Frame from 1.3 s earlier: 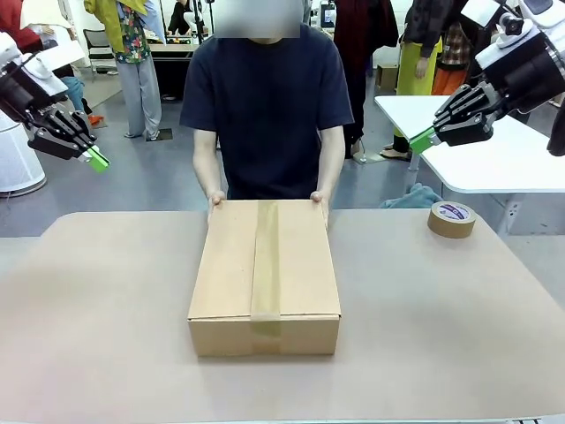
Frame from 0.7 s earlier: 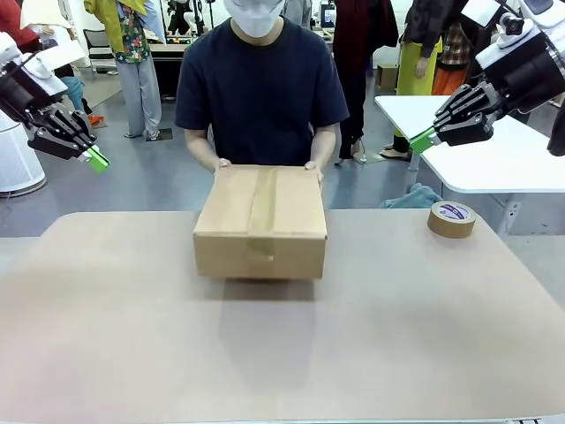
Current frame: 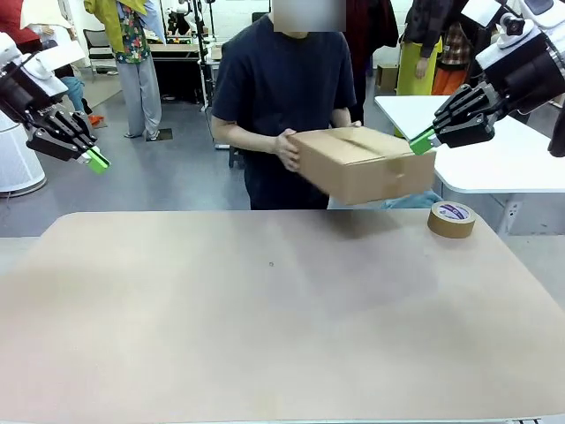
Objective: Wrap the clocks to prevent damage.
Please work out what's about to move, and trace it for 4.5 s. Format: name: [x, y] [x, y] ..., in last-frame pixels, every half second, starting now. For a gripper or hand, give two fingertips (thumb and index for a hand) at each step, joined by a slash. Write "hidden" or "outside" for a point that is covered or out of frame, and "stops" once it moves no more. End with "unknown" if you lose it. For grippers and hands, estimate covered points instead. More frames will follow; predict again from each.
taped cardboard box: [362, 164] [415, 139] [454, 129] [483, 132] [495, 138] stops
hand on the left: [294, 132]/[298, 151] [356, 124]/[372, 138] [406, 126]/[428, 136] [444, 132]/[462, 139] [460, 138]/[481, 149] stops
hand on the right: [356, 124]/[368, 134] [377, 110]/[388, 115] [396, 106]/[407, 114] [420, 106]/[433, 114] [434, 120]/[446, 125] stops
robot's left gripper: [90, 172]/[108, 160] [92, 170]/[107, 158] [74, 168]/[103, 148] [70, 167]/[100, 146] [70, 167]/[100, 147] [51, 134]/[68, 120] [37, 152]/[52, 136] [37, 157]/[53, 139] stops
robot's right gripper: [417, 135]/[421, 158] [423, 130]/[426, 154] [425, 129]/[427, 156] [423, 130]/[427, 157] [424, 127]/[427, 155] [466, 117]/[460, 133] [478, 135]/[473, 149] [482, 137]/[477, 152] stops

